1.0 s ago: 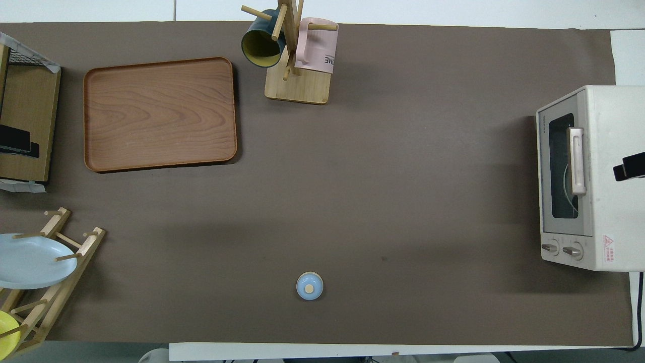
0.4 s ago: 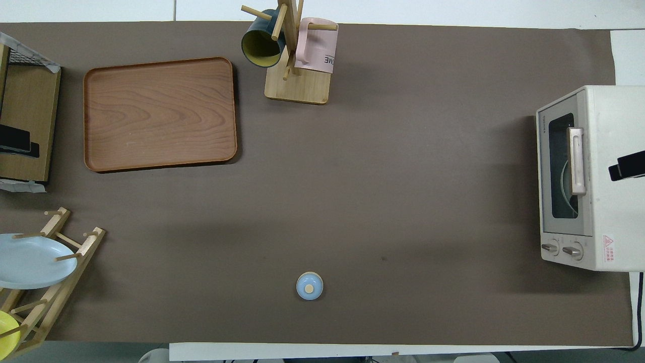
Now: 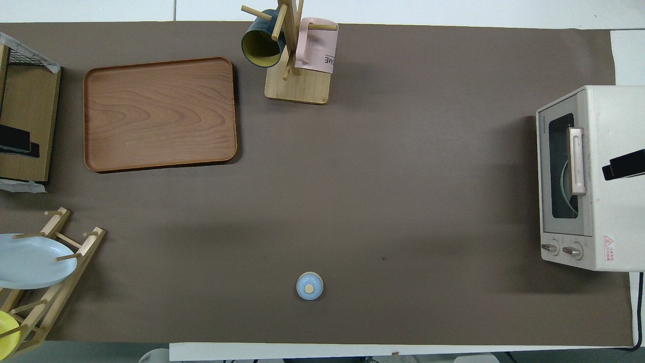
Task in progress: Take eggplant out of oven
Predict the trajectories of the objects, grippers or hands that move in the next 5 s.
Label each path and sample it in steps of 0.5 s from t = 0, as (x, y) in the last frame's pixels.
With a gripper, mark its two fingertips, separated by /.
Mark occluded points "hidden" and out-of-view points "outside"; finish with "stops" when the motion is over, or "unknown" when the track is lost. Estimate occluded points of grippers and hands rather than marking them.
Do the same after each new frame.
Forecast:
toaster oven door: (562, 166) (562, 166) (561, 166) (532, 167) (508, 171) stops
green plate: hidden hidden hidden hidden (561, 188) (561, 188) (557, 188) (556, 188) (553, 187) hidden (386, 184)
right gripper: (604, 172)/(611, 167) (593, 161)/(590, 149) (574, 165)/(571, 154) (519, 164)/(519, 154) (478, 167)/(478, 157) (485, 162)/(485, 150) (518, 171)/(518, 159) (526, 176)/(526, 165) (504, 180)/(504, 170) (445, 181)/(445, 171) (352, 184)/(352, 174)

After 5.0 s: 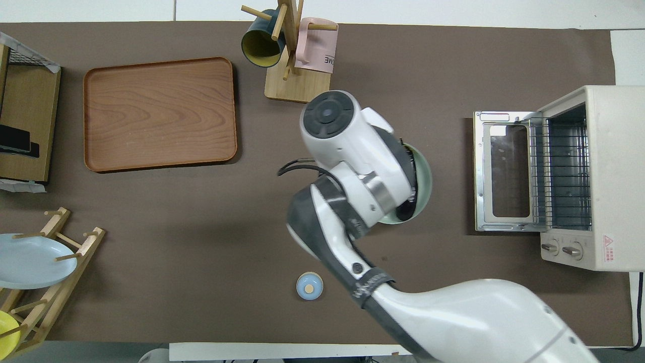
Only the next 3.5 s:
green plate: (393, 184) (297, 191) (284, 193) stops
dark purple eggplant: (407, 185) (307, 193) hidden (289, 198) (289, 198) (289, 198) (276, 185) (187, 144)
left gripper: (38, 150)/(30, 142) (45, 161)/(37, 153) (62, 197)/(55, 189) (261, 199)/(244, 199) (300, 196)/(279, 196) (303, 197)/(286, 194) (285, 184)/(271, 182) (196, 142)/(180, 141)
right gripper: (359, 184)/(359, 173) (264, 191)/(264, 182) (264, 159)/(264, 147) (390, 156)/(390, 144) (447, 172)/(447, 160) (469, 181)/(469, 170) (475, 177)/(475, 166) (531, 175)/(531, 164)

